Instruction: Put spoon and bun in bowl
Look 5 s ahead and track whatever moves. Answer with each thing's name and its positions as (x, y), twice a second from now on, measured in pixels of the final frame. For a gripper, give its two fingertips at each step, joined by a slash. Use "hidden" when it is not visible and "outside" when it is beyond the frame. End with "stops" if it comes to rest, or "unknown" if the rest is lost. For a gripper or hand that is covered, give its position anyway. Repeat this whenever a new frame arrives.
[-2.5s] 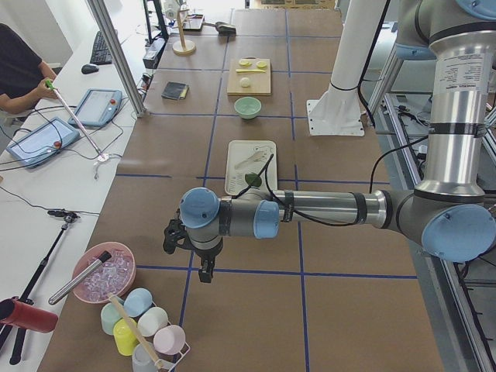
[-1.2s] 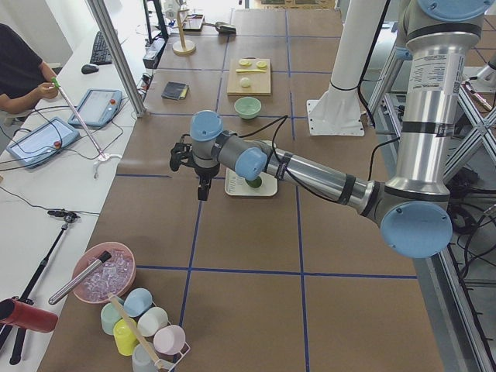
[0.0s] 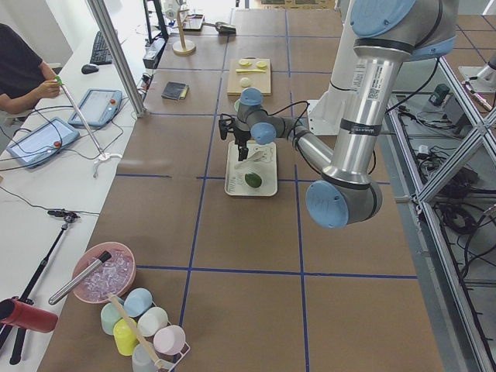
white spoon: (250, 159) (250, 159) (250, 159) (250, 159) (249, 159) (248, 155) (245, 140) (242, 126) (237, 111) (239, 109) (242, 107)
robot's left gripper: (240, 160)/(237, 145) (241, 165)/(238, 151) (240, 168)/(237, 155) (243, 168)/(240, 157) (243, 167)/(241, 159) (242, 165)/(242, 162) (241, 157)/(241, 155) (235, 131)/(235, 129) (231, 115)/(229, 113) (231, 109)/(230, 107) (237, 106)/(236, 104)
robot's right gripper: (238, 7)/(239, 3) (238, 8)/(239, 3) (237, 8)/(238, 4) (237, 8)/(238, 4) (237, 8)/(238, 4) (237, 8)/(238, 4) (235, 8)/(236, 4) (231, 18)/(233, 14) (230, 34)/(233, 29) (234, 52)/(238, 46) (239, 63)/(242, 56)

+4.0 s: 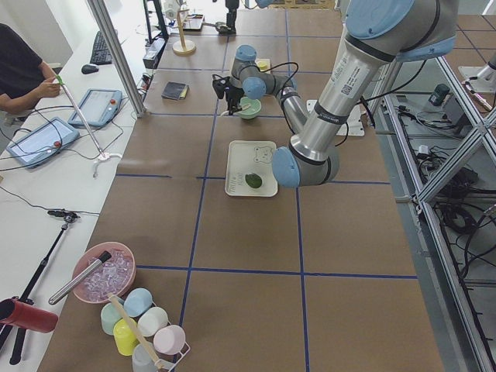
robot's left gripper: (230, 115)/(229, 113) (232, 109)/(230, 107) (237, 106)/(236, 104) (238, 108)/(234, 100) (238, 103)/(230, 89) (235, 105)/(229, 90) (232, 105)/(226, 91) (232, 106)/(225, 91) (230, 108)/(223, 93) (216, 119)/(213, 104) (200, 149)/(203, 134)
robot's right gripper: (230, 34)/(233, 29) (234, 53)/(238, 46) (239, 63)/(242, 56) (238, 68)/(241, 60) (237, 75)/(240, 66) (238, 81)/(240, 73) (242, 85)/(244, 76) (243, 86)/(245, 78) (244, 84)/(245, 82) (241, 78)/(241, 77) (240, 82)/(240, 82)

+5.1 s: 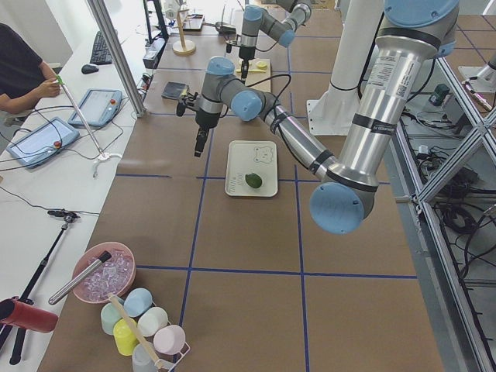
white bun: (243, 80) (245, 88) (247, 97) (251, 106) stops
robot's left gripper: (197, 156)/(201, 142) (188, 182)/(198, 166) (179, 203)/(192, 185) (175, 213)/(189, 194) (175, 215)/(189, 196) (178, 225)/(191, 204) (184, 252)/(195, 226) (184, 258)/(195, 232) (184, 259)/(195, 233) (185, 262)/(196, 236) (200, 276)/(209, 249)
robot's right gripper: (242, 85)/(242, 84) (244, 95)/(244, 94) (244, 97)/(244, 91) (244, 96)/(243, 89) (243, 95)/(243, 88) (235, 88)/(236, 80) (230, 58)/(230, 52) (229, 25)/(227, 20) (233, 8)/(230, 2) outside outside

